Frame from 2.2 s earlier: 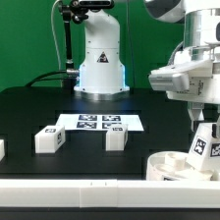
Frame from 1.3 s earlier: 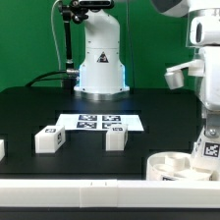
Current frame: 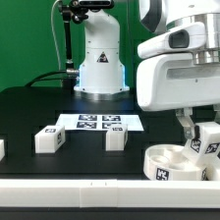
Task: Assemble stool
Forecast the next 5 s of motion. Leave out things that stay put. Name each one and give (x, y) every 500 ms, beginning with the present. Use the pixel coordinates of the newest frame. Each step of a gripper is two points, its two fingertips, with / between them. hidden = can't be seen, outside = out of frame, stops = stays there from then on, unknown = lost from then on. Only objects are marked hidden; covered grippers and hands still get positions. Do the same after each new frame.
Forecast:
white round stool seat: (176, 165) (178, 165) (179, 170) (178, 170) (175, 169) stops
white tagged stool leg: (203, 145) (205, 144) (196, 145) (191, 144) (192, 148) stops
gripper: (197, 137)/(215, 134) (195, 137)/(216, 134) (186, 138)/(209, 135) (183, 137)/(204, 135) (180, 137)/(216, 132) (185, 123)/outside (186, 122)/outside (188, 118)/outside (197, 117)/outside (199, 118)/(210, 114) (208, 121)/(195, 118)

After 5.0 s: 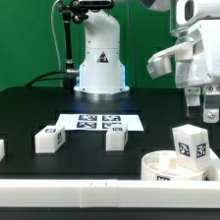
white round stool seat: (174, 169) (174, 169) (174, 169) (178, 171) (178, 171) (178, 169) (179, 170) stops
white tagged stool leg: (191, 148) (191, 148) (191, 148) (195, 150) (194, 150) (197, 148) (198, 147) (201, 148) (202, 148) (204, 147) (205, 147)
gripper: (208, 121)/(195, 118) (211, 122)/(185, 119) (218, 138)/(188, 132) (209, 136)/(193, 133) (208, 136)/(194, 133) (207, 135)/(204, 132) (205, 135)/(212, 132) (202, 134)/(216, 132) (194, 135)/(216, 134) (194, 133)/(218, 134) (195, 132)/(218, 135)

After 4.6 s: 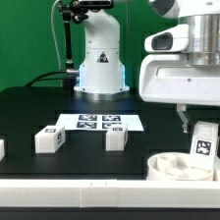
white round stool seat: (180, 171) (180, 170) (180, 169) (178, 169) (176, 164) (174, 162) (171, 165) stops
white tagged stool leg: (204, 147) (205, 147) (207, 148) (207, 148) (206, 148) (204, 148) (198, 146) stops
gripper: (195, 133)/(218, 134) (195, 132)/(217, 135) (197, 132)/(211, 135) (203, 131)/(212, 135) (208, 131)/(205, 136) (209, 131)/(201, 137) (193, 114)/(190, 119) (179, 111)/(177, 114) (135, 123)/(145, 127) (120, 122)/(133, 125) (111, 125)/(143, 126)

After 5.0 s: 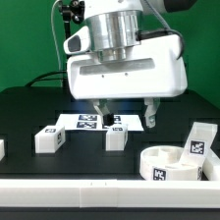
gripper: (111, 125)/(143, 126) (106, 127)/(145, 126) (94, 131)/(131, 130) (93, 131)/(129, 131) (100, 135)/(133, 135) (93, 130)/(127, 131) (93, 128)/(127, 129) (92, 129)/(126, 130) (95, 129)/(128, 131) (96, 136)/(128, 138) (96, 136)/(128, 138)

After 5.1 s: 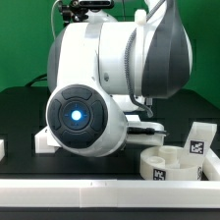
white tagged stool leg: (116, 137) hidden hidden (120, 107) (126, 106) (134, 107) (137, 112) (142, 114) (145, 117) (147, 120) (148, 122)
gripper: (98, 136)/(125, 137) (103, 136)/(119, 137) (105, 125)/(122, 125) (109, 108)/(127, 108) (117, 105)/(136, 105) (124, 103)/(144, 103) (126, 105)/(147, 104) (134, 107)/(155, 106) (131, 108)/(153, 106) (141, 114)/(163, 111) (139, 115)/(161, 112)

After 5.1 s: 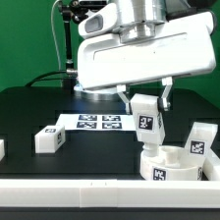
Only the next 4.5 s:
white tagged stool leg: (198, 146) (198, 146) (198, 146) (198, 146) (196, 146) (193, 147) stops
white tagged stool leg: (148, 123) (151, 127) (152, 131) (152, 132) (150, 135) (149, 139) (147, 139) (146, 139) stops
gripper: (137, 114)/(159, 111) (140, 117)/(161, 115) (141, 121)/(162, 119) (141, 121)/(162, 119) (140, 126)/(161, 125) (138, 129)/(159, 128) (130, 127)/(169, 124) (123, 112)/(166, 108) (122, 109)/(165, 104) (121, 112)/(162, 106)

